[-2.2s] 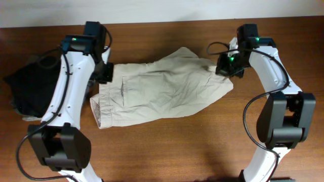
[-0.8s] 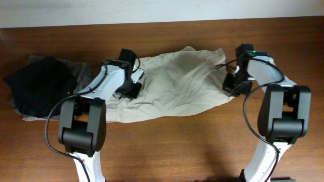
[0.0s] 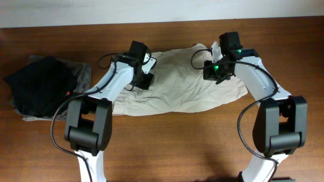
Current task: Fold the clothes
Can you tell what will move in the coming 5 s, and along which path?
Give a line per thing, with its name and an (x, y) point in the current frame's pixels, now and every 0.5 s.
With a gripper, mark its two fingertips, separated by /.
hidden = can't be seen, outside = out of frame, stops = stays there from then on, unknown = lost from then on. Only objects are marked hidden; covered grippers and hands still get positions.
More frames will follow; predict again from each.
robot's left gripper: (143, 81)/(146, 83) (124, 58)/(137, 62) (125, 70)/(136, 71) (125, 76)/(136, 76) (114, 56)/(125, 57) (109, 59)/(118, 59) (97, 40)/(108, 41) (74, 30)/(91, 33) (73, 31)/(90, 34) (73, 31)/(90, 34) (74, 35)/(92, 38)
robot's right gripper: (205, 76)/(205, 76) (201, 82)/(206, 83) (199, 86)/(207, 87) (197, 87)/(208, 88) (191, 87)/(203, 86) (199, 81)/(214, 83) (168, 91)/(182, 87) (139, 104)/(154, 97) (151, 90)/(152, 90) (181, 114)/(181, 114) (207, 98)/(207, 98)

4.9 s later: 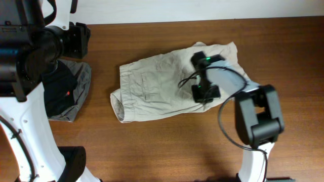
beige shorts: (178, 83) (178, 82) (178, 82) (179, 82) (183, 80) (174, 79) (155, 68) (147, 56) (137, 65) (134, 72) (138, 77)
robot's left gripper: (72, 32)/(90, 35) (98, 68)/(112, 68) (105, 102)/(119, 93) (115, 112)/(126, 101) (131, 103)/(140, 95) (126, 97)/(126, 96) (107, 44)/(108, 44) (136, 53)/(137, 53) (109, 78)/(110, 78) (98, 96)/(99, 95) (103, 114)/(105, 114)
robot's right gripper: (204, 103)/(204, 103) (214, 87)/(224, 90) (215, 87)/(227, 90) (215, 87)/(226, 90) (215, 87)/(226, 90) (218, 86)/(228, 89) (224, 77)/(236, 80) (224, 79)/(236, 82) (207, 67)/(218, 68) (181, 61)/(183, 60) (154, 59)/(154, 59)

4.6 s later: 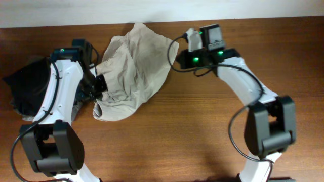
beige shorts: (133, 73) (140, 78) (146, 83) (154, 77) (162, 69) (167, 63) (168, 66) (163, 76) (165, 81) (174, 81) (185, 83)
robot's left gripper: (100, 101)/(101, 100) (104, 115)/(105, 115) (105, 103)/(106, 103) (107, 83)/(108, 83) (120, 71)/(121, 71) (121, 62)/(122, 62) (122, 62)/(123, 62) (115, 70)/(116, 69) (113, 61)/(114, 61) (149, 60)/(150, 60) (185, 75)/(186, 75)
robot's right gripper: (175, 58)/(175, 58) (154, 64)/(154, 64) (174, 83)/(174, 83) (201, 85)/(201, 85) (204, 81)/(204, 81) (207, 53)/(207, 53) (194, 74)/(194, 74) (198, 100)/(198, 100) (193, 95)/(193, 95) (214, 79)/(214, 80) (230, 72)/(230, 72)

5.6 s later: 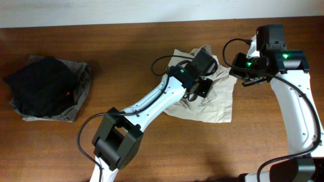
beige shorts: (200, 88) (199, 91) (201, 94) (198, 93) (198, 93) (198, 93) (199, 93) (200, 95) (204, 97) (211, 99) (211, 99)
robot's left gripper: (203, 86)/(204, 86) (200, 90)/(201, 90) (208, 101)/(212, 105) (199, 89)/(219, 102) (176, 56)/(178, 56) (173, 75)/(173, 75) (170, 70)/(170, 70) (180, 71)/(180, 71) (182, 87)/(182, 87) (156, 80)/(156, 80) (163, 73)/(168, 73)
robot's right gripper: (233, 71)/(233, 71) (254, 61)/(254, 62) (265, 56)/(265, 56) (263, 59)/(265, 61) (248, 76)/(248, 76) (205, 89)/(205, 89) (205, 101)/(205, 101) (206, 102)/(206, 102) (214, 109)/(214, 109) (228, 109)/(229, 109) (229, 96)/(231, 97)

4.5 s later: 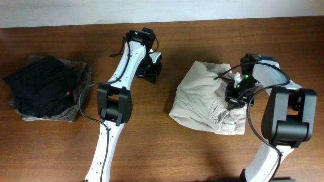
beige shorts: (211, 99) (211, 99) (211, 99) (211, 99) (211, 99) (211, 99) (214, 101) (201, 94) (191, 89) (196, 92) (198, 91)
robot's left gripper: (156, 80)/(156, 80) (163, 73)/(168, 73) (179, 79)/(182, 80) (173, 80)/(178, 81) (170, 78)/(178, 81) (179, 87)/(189, 90) (194, 91)/(197, 93) (180, 87)/(180, 87) (176, 83)/(176, 83) (181, 82)/(181, 82) (192, 82)/(193, 82)
robot's right gripper: (228, 109)/(229, 109) (229, 96)/(231, 97) (239, 90)/(250, 96) (222, 90)/(222, 90) (213, 91)/(214, 91) (216, 93)/(217, 93) (217, 93)/(218, 93) (222, 96)/(223, 97) (198, 95)/(198, 95) (190, 95)/(190, 95) (189, 95)/(189, 95)

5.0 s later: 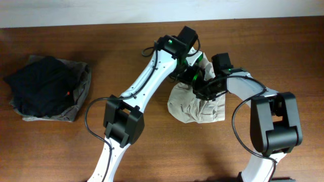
beige shorts: (198, 91) (203, 91) (208, 91) (210, 91) (211, 90) (206, 87) (208, 87) (211, 89) (182, 69) (103, 32) (53, 40)
robot's left gripper: (192, 81)/(192, 82) (201, 85)/(202, 85) (196, 78)/(197, 78) (201, 77)/(201, 77) (201, 82)/(203, 83) (180, 72)/(195, 76) (183, 83)/(202, 85) (201, 92)/(203, 92) (174, 64)/(175, 63) (78, 14)/(79, 13) (41, 44)/(42, 42)
robot's right gripper: (189, 94)/(189, 95) (212, 90)/(213, 90) (229, 91)/(230, 92) (231, 90)/(232, 91) (231, 93)/(232, 94) (231, 94)/(232, 94) (231, 94)/(232, 94) stops

